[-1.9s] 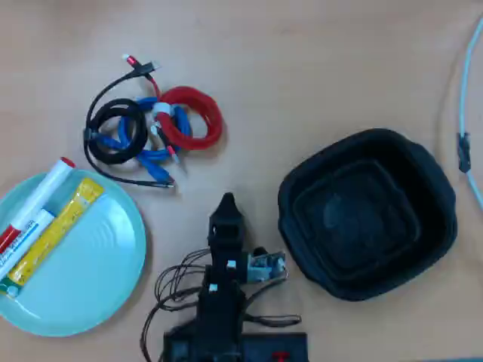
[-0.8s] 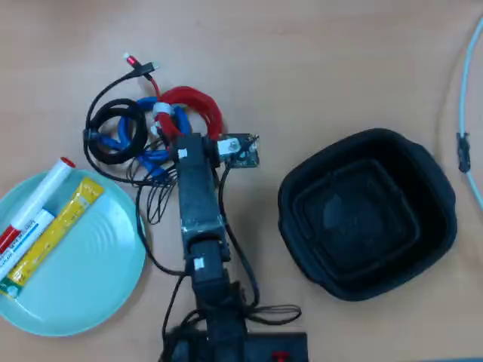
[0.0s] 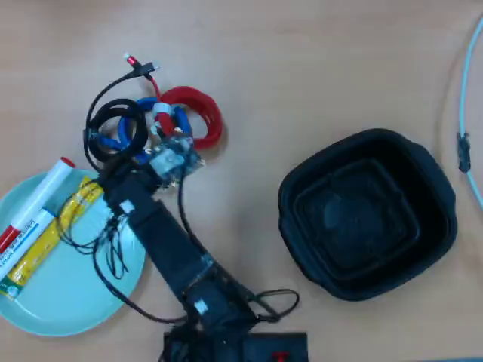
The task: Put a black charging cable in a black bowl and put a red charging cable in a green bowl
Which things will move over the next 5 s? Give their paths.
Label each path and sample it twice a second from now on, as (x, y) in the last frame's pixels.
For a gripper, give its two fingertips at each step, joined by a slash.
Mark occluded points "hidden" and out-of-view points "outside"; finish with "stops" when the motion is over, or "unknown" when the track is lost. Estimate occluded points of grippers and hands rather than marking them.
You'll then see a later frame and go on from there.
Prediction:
black charging cable: (120, 130) (120, 130) (120, 130) (120, 131) (118, 133) (111, 141) (115, 143) (138, 123) (256, 137) (346, 183) (349, 195)
gripper: (110, 166)/(133, 183) (95, 151)/(113, 171) (100, 145)/(110, 167) (104, 145)/(110, 168) (111, 170)/(111, 170) (109, 171)/(109, 171) (103, 160)/(103, 160) (133, 143)/(133, 143) (255, 143)/(255, 143) (336, 195)/(336, 195) (358, 194)/(333, 212)

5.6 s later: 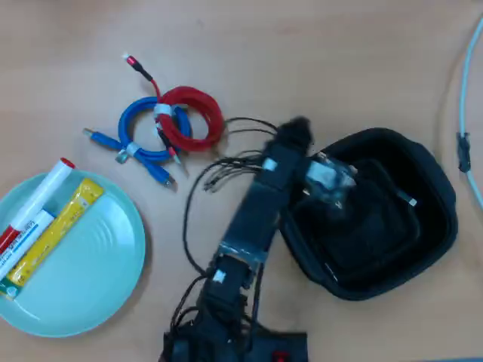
red charging cable: (187, 117) (187, 117) (187, 117) (180, 121) (180, 123) (191, 143) (134, 182) (76, 221) (65, 243) (69, 239) (77, 247)
blue charging cable: (147, 137) (147, 137) (147, 137) (142, 142) (142, 143) (151, 152) stops
gripper: (289, 117)/(274, 161) (188, 116)/(183, 160) (181, 127)/(179, 167) (184, 150)/(183, 161) (186, 147)/(185, 157) (192, 157)/(191, 163) (150, 187)/(152, 193) (82, 236)/(85, 241) (46, 240)/(61, 258) (56, 237)/(77, 262) (110, 225)/(127, 255)

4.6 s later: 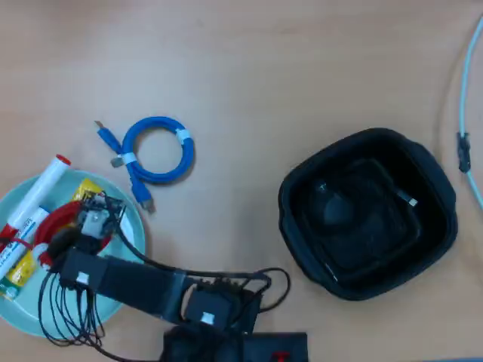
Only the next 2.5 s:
red charging cable: (70, 238) (79, 249) stops
gripper: (56, 237)/(78, 262) (132, 213)/(144, 245) (208, 186)/(215, 215) (225, 196)/(225, 221) (226, 225)/(226, 225) (225, 232)/(225, 232)

